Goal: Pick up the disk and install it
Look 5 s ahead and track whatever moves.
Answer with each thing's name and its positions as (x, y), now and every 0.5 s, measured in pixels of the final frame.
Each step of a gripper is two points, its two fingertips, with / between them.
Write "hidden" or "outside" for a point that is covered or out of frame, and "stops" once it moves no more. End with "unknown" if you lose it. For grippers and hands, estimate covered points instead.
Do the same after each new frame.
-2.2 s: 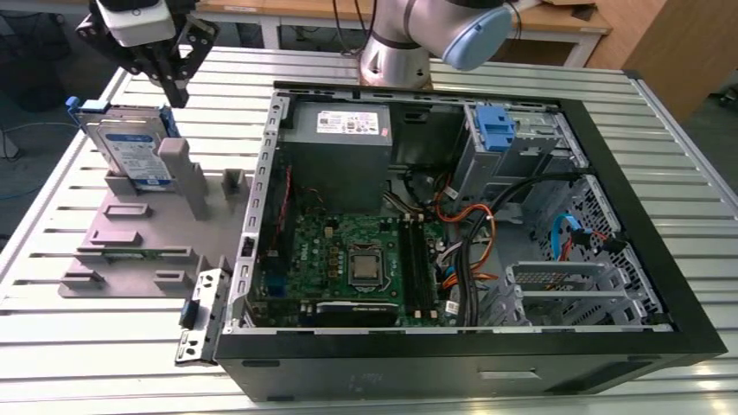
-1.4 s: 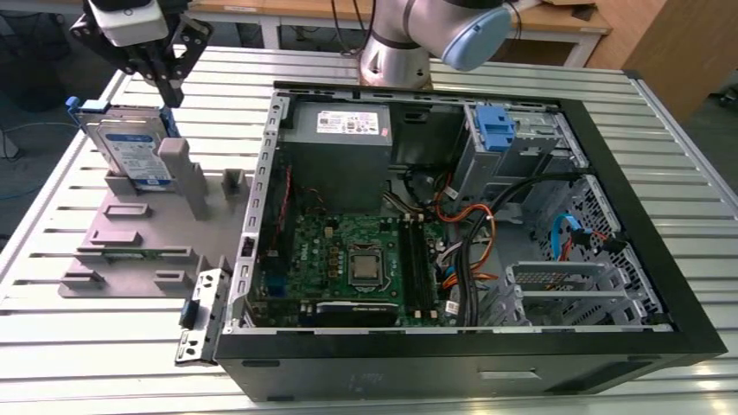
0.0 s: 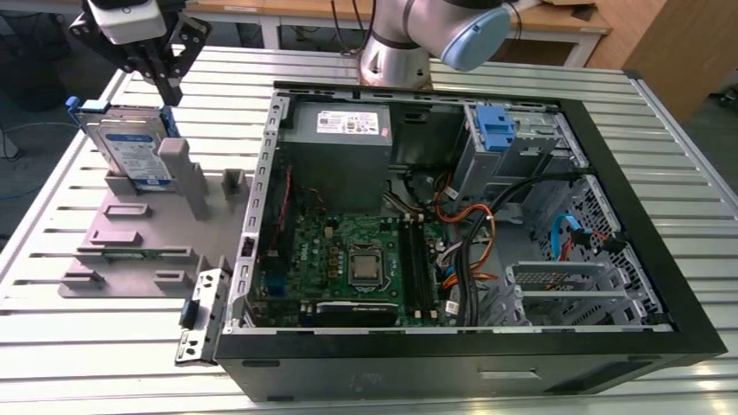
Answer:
gripper: (180, 103)/(179, 103) (180, 103)/(179, 103) (178, 103)/(177, 103) (169, 103)/(168, 103) (160, 103)/(159, 103) (153, 103)/(153, 103) (148, 103)/(148, 103) (144, 104)/(144, 104) stops

